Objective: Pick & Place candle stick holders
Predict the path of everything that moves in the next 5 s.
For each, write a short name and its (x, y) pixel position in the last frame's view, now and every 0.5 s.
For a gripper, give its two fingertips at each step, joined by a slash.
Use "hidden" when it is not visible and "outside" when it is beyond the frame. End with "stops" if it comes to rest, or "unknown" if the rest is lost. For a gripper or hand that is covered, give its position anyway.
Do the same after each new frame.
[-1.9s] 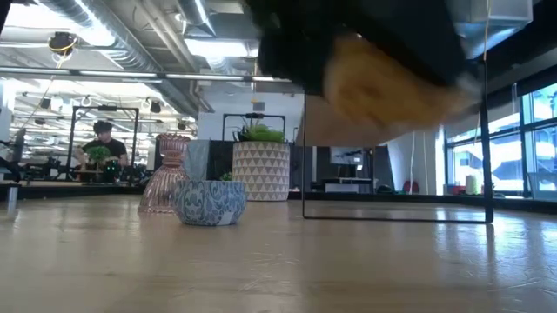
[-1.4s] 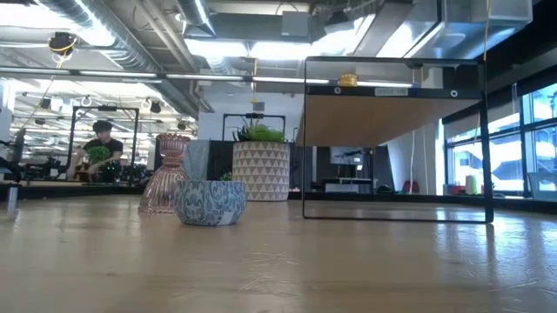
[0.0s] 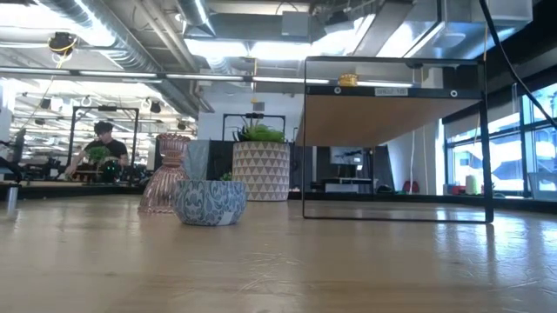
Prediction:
yellow patterned candle holder: hidden hidden hidden hidden hidden hidden hidden hidden (433, 42) (419, 67) hidden
robot's left gripper: outside outside outside outside outside outside outside outside (232, 19)/outside (256, 42)/(283, 23) (264, 50)/(290, 31)
robot's right gripper: outside outside outside outside outside outside outside outside outside/(393, 2) (411, 75)/(421, 89) (393, 110)/(402, 124)

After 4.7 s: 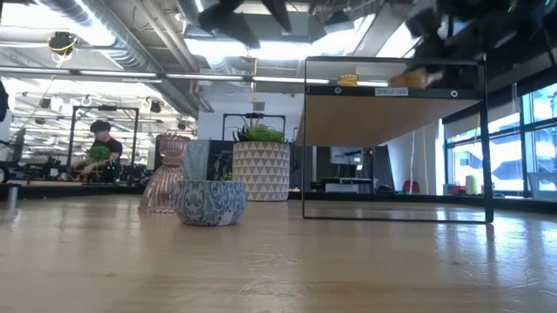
robot's right gripper: (395, 85)/(404, 99) (389, 107)/(399, 121) (381, 102)/(394, 123) (376, 94)/(392, 123) (371, 84)/(386, 118) (370, 82)/(383, 116) (374, 96)/(391, 127) (374, 98)/(392, 128) (374, 100)/(392, 129) (376, 88)/(396, 113) (429, 12)/(428, 57)

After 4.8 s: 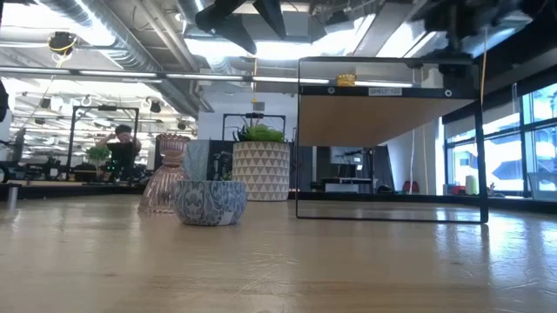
robot's left gripper: (258, 53)/(284, 37) (258, 53)/(284, 37) (258, 53)/(284, 37) (258, 50)/(284, 35) (256, 51)/(282, 36) (255, 52)/(281, 37) (241, 64)/(264, 49) (213, 65)/(222, 36) (141, 54)/(157, 37) (137, 123)/(158, 116) (159, 132)/(177, 123)
robot's right gripper: (401, 29)/(406, 68) (442, 68)/(459, 97) (436, 106)/(436, 106) (420, 116)/(420, 116) (407, 117)/(407, 117) (409, 120)/(409, 120) (423, 69)/(423, 69) (459, 15)/(463, 28) outside/(510, 32) outside outside

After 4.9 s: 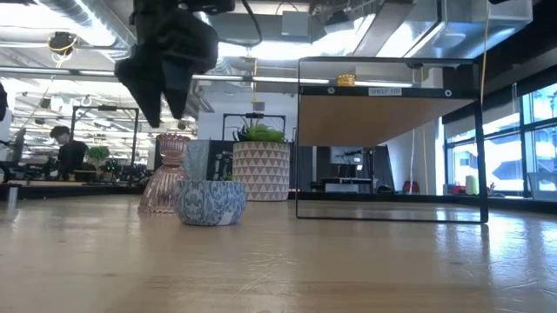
pink glass candlestick holder: (170, 176) (170, 176) (166, 174) (160, 173) (194, 117) (253, 25) (308, 32) (337, 63) (338, 70) (332, 73) (325, 76)
robot's left gripper: (158, 130)/(178, 121) (155, 139)/(170, 132) (161, 159)/(174, 155) (167, 155)/(169, 155) (139, 107)/(140, 105) outside (290, 20)/(291, 17) (321, 45)/(323, 43) (326, 56)/(328, 53) (314, 63)/(316, 61) (314, 66)/(317, 63)
robot's right gripper: outside outside outside outside outside outside outside (480, 3)/(485, 19) (467, 13)/(471, 26) (459, 17)/(464, 29) (458, 18)/(463, 29)

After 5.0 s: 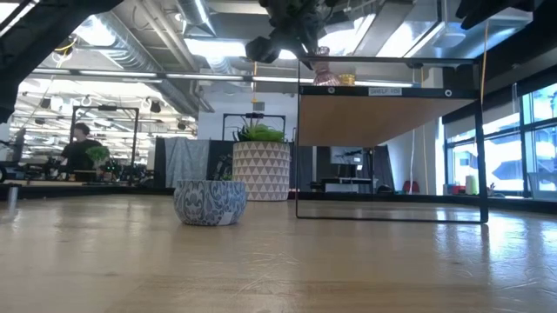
pink glass candlestick holder: (325, 76) (324, 77) (323, 78) (323, 78) (323, 78) (323, 78) (323, 78) (327, 78) (333, 78) (339, 78) (344, 78)
robot's left gripper: (314, 66)/(317, 63) (315, 64)/(319, 61) (313, 67)/(320, 61) (315, 56)/(323, 47) (274, 60)/(275, 59) (291, 78)/(291, 78) (298, 89)/(298, 89) (310, 95)/(310, 95) (307, 106)/(307, 106) (320, 104)/(320, 104) (317, 108)/(317, 108)

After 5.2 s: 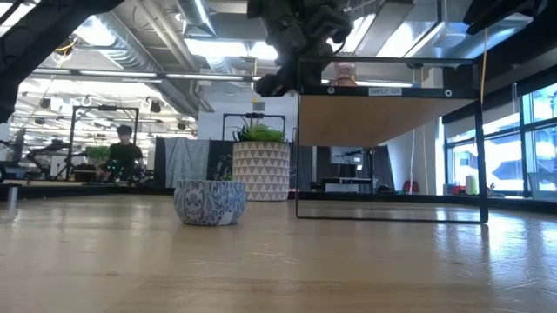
robot's left gripper: (322, 105)/(322, 105) (327, 102)/(327, 102) (331, 100)/(331, 100) (317, 97)/(317, 97) (294, 74)/(294, 74) (243, 45)/(243, 45) (152, 77)/(152, 77) (158, 109)/(158, 109) (170, 162)/(177, 150) (185, 184)/(192, 173) (184, 193)/(189, 185)
robot's right gripper: (466, 24)/(469, 34) (466, 24)/(469, 34) (464, 23)/(467, 33) (464, 24)/(467, 34) outside outside outside outside outside outside outside

